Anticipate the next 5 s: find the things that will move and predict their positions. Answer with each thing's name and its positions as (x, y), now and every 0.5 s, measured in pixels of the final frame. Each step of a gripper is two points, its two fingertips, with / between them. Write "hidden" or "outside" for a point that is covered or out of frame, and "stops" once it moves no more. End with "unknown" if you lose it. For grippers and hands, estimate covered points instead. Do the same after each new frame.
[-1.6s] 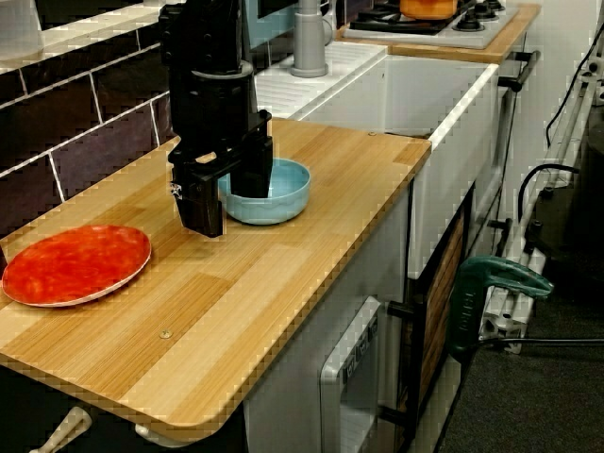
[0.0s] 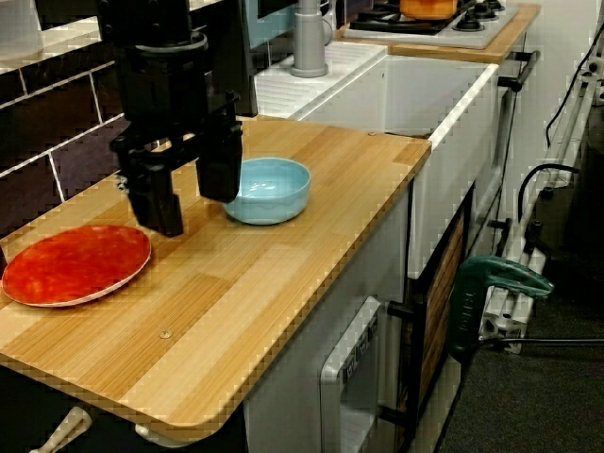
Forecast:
light blue bowl: (265, 191) (273, 185) (281, 179) (289, 174) (296, 166) (302, 158) (308, 150) (311, 147) (311, 147) (311, 147) (302, 141)
black robot gripper: (165, 230)/(217, 197) (183, 231)/(232, 199) (201, 233)/(247, 201) (219, 234)/(262, 203) (241, 223)/(282, 195) (265, 210)/(304, 184) (288, 196)/(325, 173) (309, 189)/(346, 168) (329, 187)/(367, 167) (348, 184)/(388, 166) (332, 170)/(371, 154)

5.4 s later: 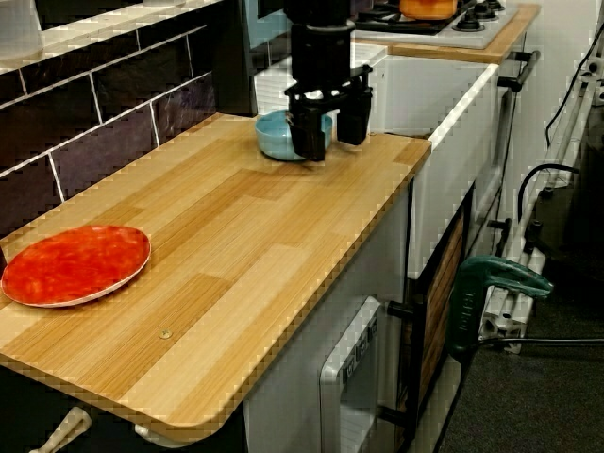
light blue bowl: (293, 135) (268, 133) (252, 131) (252, 131) (252, 131) (251, 131) (251, 130) (254, 132) (252, 133) stops
black robot gripper: (311, 157)/(350, 142) (281, 153)/(319, 136) (258, 149)/(297, 130) (246, 146)/(285, 124) (232, 145)/(270, 121) (215, 147)/(249, 124) (197, 150)/(227, 127) (223, 168)/(252, 131) (221, 156)/(251, 124) (218, 145)/(250, 117) (216, 133)/(249, 110)

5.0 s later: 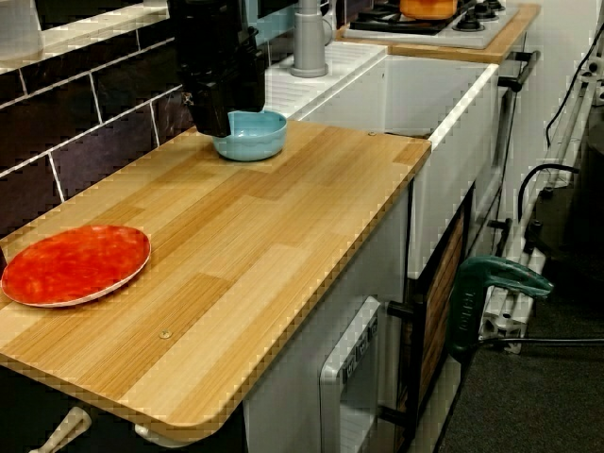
light blue bowl: (249, 135) (253, 140) (257, 145) (256, 153) (231, 172) (206, 191) (181, 210) stops
black robot gripper: (216, 133)/(249, 110) (216, 154)/(248, 125) (216, 175)/(248, 139) (211, 196)/(242, 155) (183, 219)/(216, 176) (155, 242)/(191, 198) (127, 264)/(165, 219) (108, 259)/(153, 216) (88, 254)/(142, 212) (68, 249)/(130, 209) (64, 259)/(128, 224)

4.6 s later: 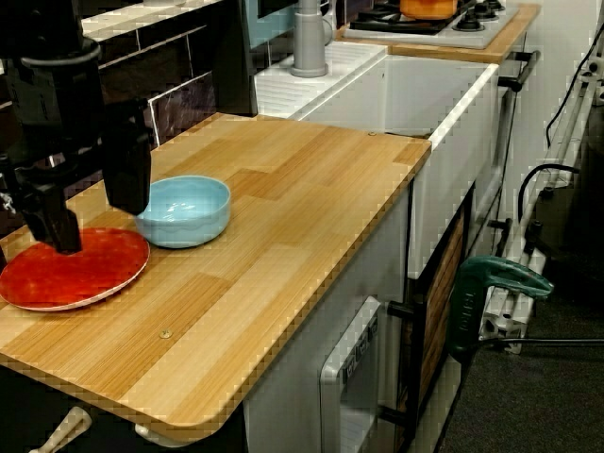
light blue bowl: (181, 211) (181, 211) (201, 203) (250, 182) (299, 161) (307, 156) (312, 153) stops
black robot gripper: (64, 248)/(127, 209) (64, 262)/(128, 227) (87, 256)/(150, 227) (147, 223)/(203, 199) (208, 189)/(257, 171) (209, 162)/(255, 144) (221, 142)/(264, 124) (246, 132)/(290, 115) (272, 123)/(316, 107) (323, 139)/(362, 123) (351, 153)/(386, 137)

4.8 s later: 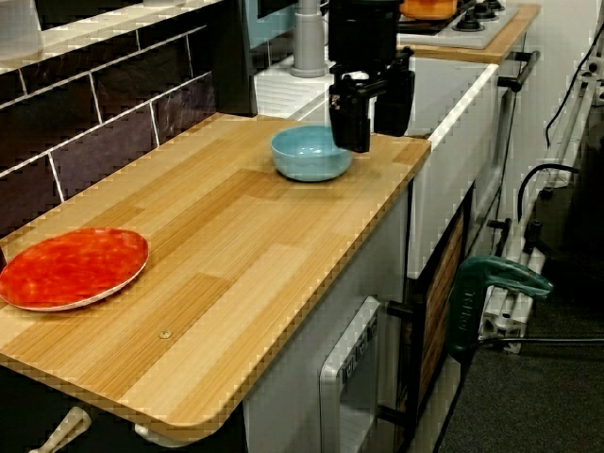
light blue bowl: (312, 153) (311, 153) (310, 154) (304, 154) (282, 152) (273, 152) (273, 152) (273, 152) (274, 152) (277, 149) (283, 145)
black robot gripper: (354, 149)/(389, 133) (346, 158)/(381, 142) (339, 167)/(373, 151) (329, 175)/(362, 157) (308, 175)/(340, 155) (296, 168)/(328, 148) (290, 158)/(322, 136) (266, 170)/(296, 143) (242, 182)/(271, 151) (240, 179)/(263, 149) (252, 166)/(266, 140)

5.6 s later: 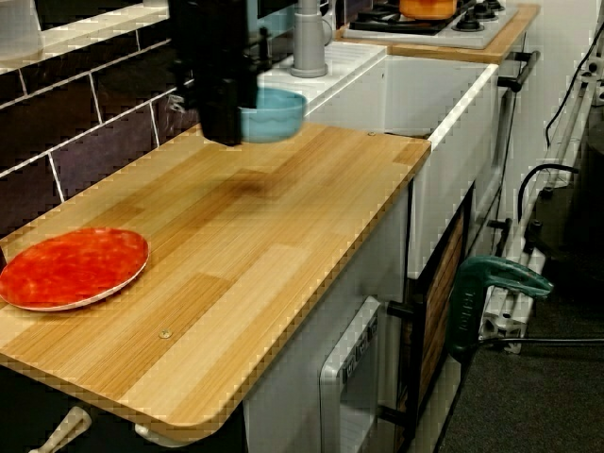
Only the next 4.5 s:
light blue bowl: (265, 115) (201, 109) (188, 142) (197, 183) (226, 209) (223, 224) (217, 237) stops
black robot gripper: (226, 143)/(242, 111) (157, 144)/(175, 110) (145, 178)/(164, 144) (157, 220)/(175, 186) (188, 245)/(205, 211) (183, 246)/(207, 218) (166, 248)/(202, 221) (143, 256)/(193, 219) (126, 272)/(180, 234) (113, 287)/(170, 248)

